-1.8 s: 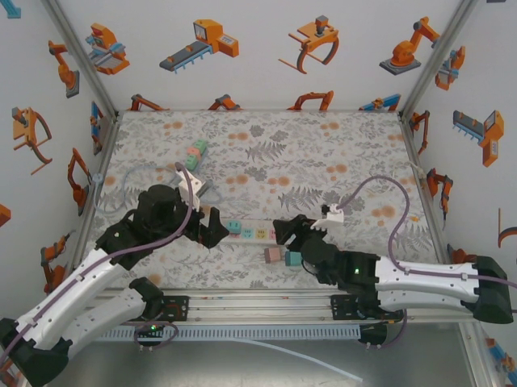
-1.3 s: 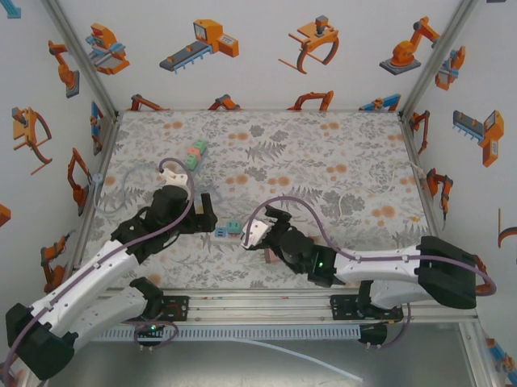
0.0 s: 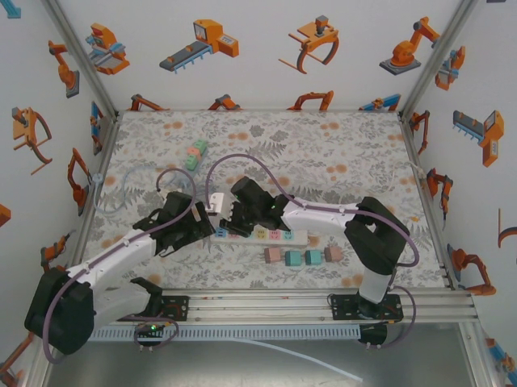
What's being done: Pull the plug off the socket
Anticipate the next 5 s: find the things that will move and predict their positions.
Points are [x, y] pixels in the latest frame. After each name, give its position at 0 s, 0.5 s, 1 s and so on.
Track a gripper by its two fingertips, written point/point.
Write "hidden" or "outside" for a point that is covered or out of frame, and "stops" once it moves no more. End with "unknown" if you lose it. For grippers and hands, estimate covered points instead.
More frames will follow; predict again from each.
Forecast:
teal plug: hidden hidden hidden hidden hidden [258, 219] [246, 250] [244, 254] [248, 255] stops
robot's left gripper: [187, 228]/[208, 220] [192, 230]/[210, 222] [195, 229]/[212, 222] [195, 229]/[211, 222] [190, 219]/[211, 213] [193, 193]/[213, 203] [202, 212]/[216, 238] [206, 223]/[219, 248] [199, 212]/[218, 237] [181, 175]/[209, 188] [175, 144]/[201, 150]
robot's right gripper: [220, 228]/[222, 218] [220, 228]/[222, 219] [218, 228]/[219, 219] [213, 216]/[215, 206] [239, 173]/[247, 167] [262, 202]/[269, 203] [247, 231]/[254, 233] [245, 236]/[253, 239] [251, 237]/[262, 241] [269, 213]/[282, 214] [256, 198]/[284, 185]

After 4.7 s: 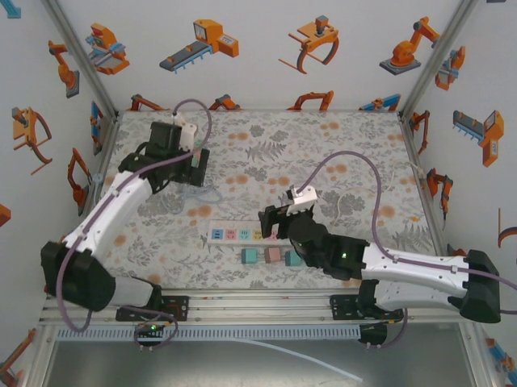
blue power strip: [191, 167] [191, 167] [192, 167] [201, 166] [240, 176] [266, 203] stops
green plug: [200, 146] [200, 146] [199, 146] [207, 146] [250, 160] [283, 194] stops
salmon plug: [194, 152] [194, 152] hidden [201, 153] [241, 164] [271, 195] stops
green plug: [191, 162] hidden hidden hidden [235, 172] [261, 198] stops
robot's left gripper: [176, 156]/[205, 165] [180, 151]/[202, 157] [183, 164]/[198, 169] [191, 164]/[200, 167] [239, 175]/[244, 183] [260, 197]/[261, 207] [256, 182]/[258, 202] [243, 154]/[258, 171] [229, 180]/[247, 181] [227, 189]/[244, 188] [232, 188]/[247, 188]
robot's right gripper: [264, 201]/[288, 196] [255, 199]/[283, 185] [266, 199]/[294, 185] [268, 198]/[295, 187] [299, 202]/[323, 195] [322, 208]/[345, 205] [322, 207]/[349, 203] [291, 192]/[317, 173] [276, 188]/[281, 168] [276, 201]/[276, 188] [276, 199]/[275, 189]

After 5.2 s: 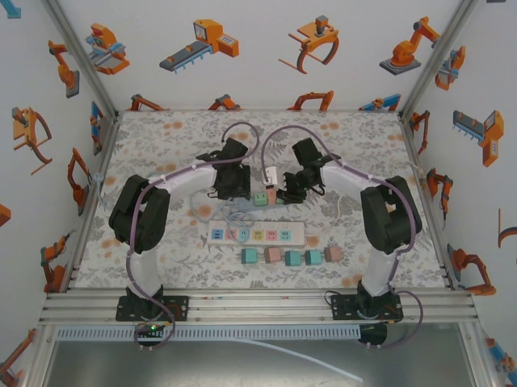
robot's left gripper: [235, 188]/[249, 187] [238, 187]/[250, 187] [236, 185]/[247, 186] [229, 184]/[245, 185] [225, 177]/[244, 175] [226, 192]/[244, 188] [228, 193]/[244, 189] [230, 195]/[244, 191] [229, 195]/[244, 191] [229, 194]/[243, 190] [230, 191]/[244, 186]

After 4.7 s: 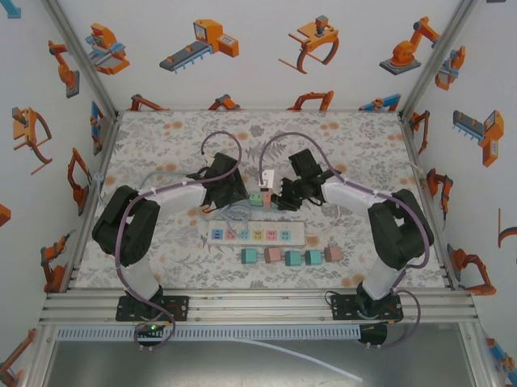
white power strip: [256, 233] [256, 233] [256, 233] [256, 233] [256, 233] [256, 241] [256, 249] stops
blue power strip: [259, 205] [260, 202] [261, 202] [260, 206] [259, 210] [252, 218] [244, 227] stops
teal plug: [250, 256] [250, 256] [250, 256] [250, 256] [250, 256] [249, 263] [248, 270] stops
green plug: [277, 201] [278, 198] [278, 198] [277, 184] [276, 172] [293, 193] [310, 214] [315, 231] [316, 236] stops
salmon plug: [267, 198] [268, 195] [269, 195] [268, 197] [267, 199] [259, 211] [251, 223] stops
green plug: [255, 199] [257, 195] [258, 194] [258, 195] [257, 196] [248, 210] [239, 224] stops
dusty pink plug: [272, 255] [272, 255] [272, 255] [272, 255] [272, 255] [271, 262] [271, 269] stops
teal plug: [292, 258] [292, 258] [292, 258] [292, 258] [292, 258] [292, 263] [292, 269] stops
robot's left gripper: [229, 194]/[242, 190] [230, 191]/[244, 185] [232, 189]/[246, 186] [233, 183]/[247, 180] [228, 191]/[244, 188] [209, 207]/[233, 205] [202, 180]/[229, 182] [225, 206]/[234, 239] [221, 210]/[230, 245] [204, 187]/[229, 205] [182, 192]/[205, 181]
robot's right gripper: [269, 203]/[270, 195] [269, 199]/[271, 191] [270, 199]/[272, 192] [267, 181]/[270, 174] [270, 172]/[274, 164] [287, 169]/[295, 166] [310, 199]/[317, 202] [313, 222]/[320, 226] [314, 222]/[326, 232] [335, 193]/[348, 202] [287, 172]/[303, 161]

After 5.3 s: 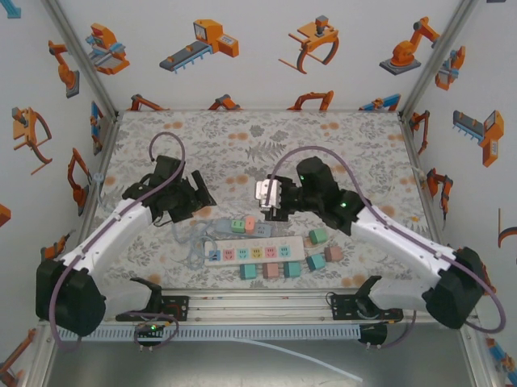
blue power strip: [243, 228] [243, 228] [243, 229] [243, 230] [242, 231] [246, 229] [251, 225] stops
green plug: [238, 226] [238, 226] [238, 226] [238, 226] [238, 227] [243, 224] [248, 219] stops
robot's left gripper: [189, 203]/[208, 193] [203, 217]/[222, 210] [207, 225]/[224, 219] [210, 226]/[226, 221] [211, 227]/[227, 222] [217, 226]/[232, 220] [223, 222]/[236, 216] stops
robot's right gripper: [254, 209]/[256, 189] [243, 226]/[243, 210] [236, 227]/[237, 214] [236, 227]/[237, 215] [237, 227]/[238, 215] [241, 226]/[242, 214] [245, 222]/[246, 210] [246, 219]/[250, 208] [241, 229]/[247, 202] [251, 223]/[254, 206] [250, 222]/[253, 210]

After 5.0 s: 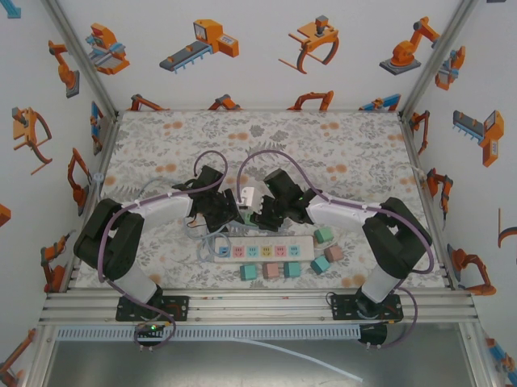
blue power strip: [254, 224] [257, 224] [258, 221] [261, 218] [263, 216] [265, 213] [267, 211] [263, 214] [257, 216] [253, 215] [250, 214]
green plug: [250, 219] [254, 217] [255, 214] [257, 211] [260, 209] [261, 205] [263, 204] [259, 208] [253, 212] [250, 211] [247, 210]
robot's left gripper: [224, 221]/[238, 214] [227, 219]/[240, 212] [229, 217]/[242, 211] [232, 212]/[244, 205] [238, 205]/[250, 199] [237, 199]/[250, 193] [236, 194]/[248, 189] [218, 206]/[239, 201] [210, 214]/[231, 211] [211, 211]/[229, 205] [215, 206]/[233, 200]
robot's right gripper: [250, 222]/[253, 210] [252, 220]/[255, 209] [253, 219]/[256, 207] [253, 216]/[258, 206] [258, 214]/[263, 202] [259, 209]/[265, 199] [260, 206]/[266, 196] [259, 211]/[264, 200] [252, 212]/[257, 201] [249, 212]/[253, 202] [246, 212]/[250, 201]

